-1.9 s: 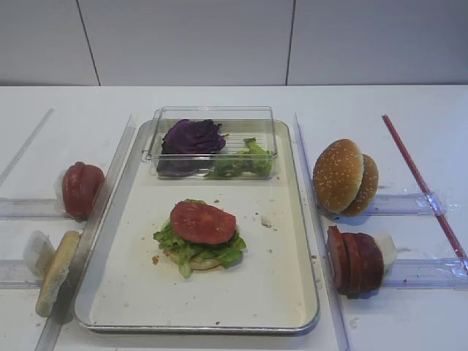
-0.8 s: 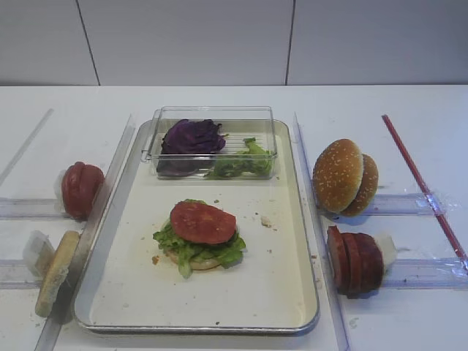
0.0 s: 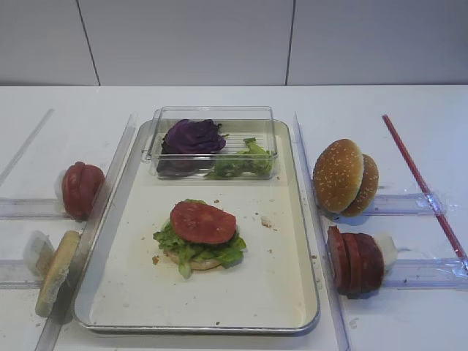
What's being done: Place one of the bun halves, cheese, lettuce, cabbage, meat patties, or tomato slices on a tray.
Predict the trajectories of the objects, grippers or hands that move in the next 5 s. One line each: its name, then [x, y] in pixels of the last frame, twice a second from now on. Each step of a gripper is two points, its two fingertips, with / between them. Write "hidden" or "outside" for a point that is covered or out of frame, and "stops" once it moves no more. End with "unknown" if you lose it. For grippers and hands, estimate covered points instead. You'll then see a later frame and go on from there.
black robot gripper: outside outside outside outside outside [305, 214]/[360, 209] [297, 221]/[352, 216] [295, 234]/[348, 227] [292, 243]/[344, 236] [291, 240]/[343, 235] [299, 238]/[344, 237]

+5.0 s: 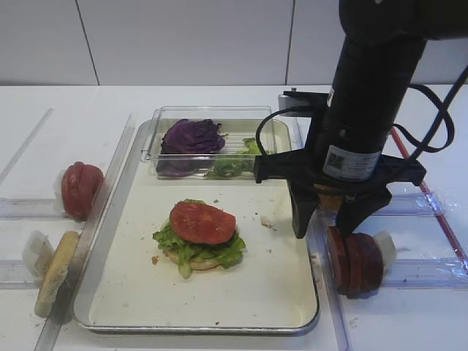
round pink meat slice: [337, 258] [335, 259] [336, 258] [339, 258] [341, 254] [339, 238] [336, 221] [280, 200] [239, 190] [236, 174] [224, 174]
black robot gripper: [300, 238]/[344, 237] [295, 246]/[340, 248] [313, 245]/[343, 245] [329, 243]/[341, 242] [332, 237]/[344, 236] [333, 224]/[345, 223] [331, 203]/[343, 202] [277, 182]/[288, 182] [238, 172]/[248, 173] [238, 154]/[246, 158] [227, 154]/[234, 159]

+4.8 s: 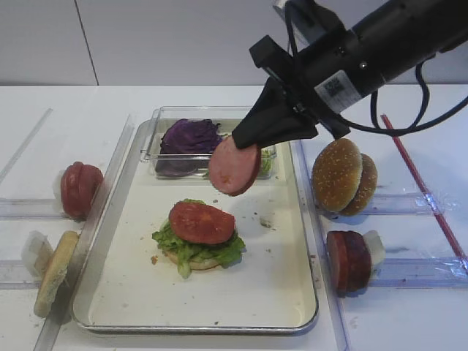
round pink meat slice: [235, 165] [212, 184] [189, 202] [190, 216] [192, 218] [196, 218] [200, 219] [201, 220] [203, 220] stops
black robot gripper: [238, 145]/[244, 150] [216, 164]/[223, 169] [194, 183]/[201, 189] [196, 197]/[202, 203] [199, 200]/[205, 206] [190, 193]/[213, 207] [181, 187]/[220, 209] [182, 188]/[221, 211] [184, 190]/[223, 213] [197, 187]/[233, 215] [199, 172]/[235, 203]

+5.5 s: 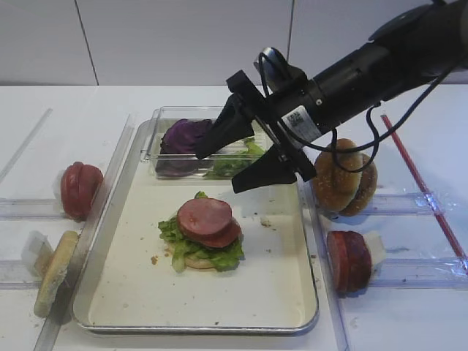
black robot gripper: [197, 155]/[235, 188] [233, 139]/[272, 162] [269, 123]/[309, 135] [305, 107]/[346, 109] [369, 104]/[415, 98] [391, 131]/[438, 124] outside outside outside outside outside

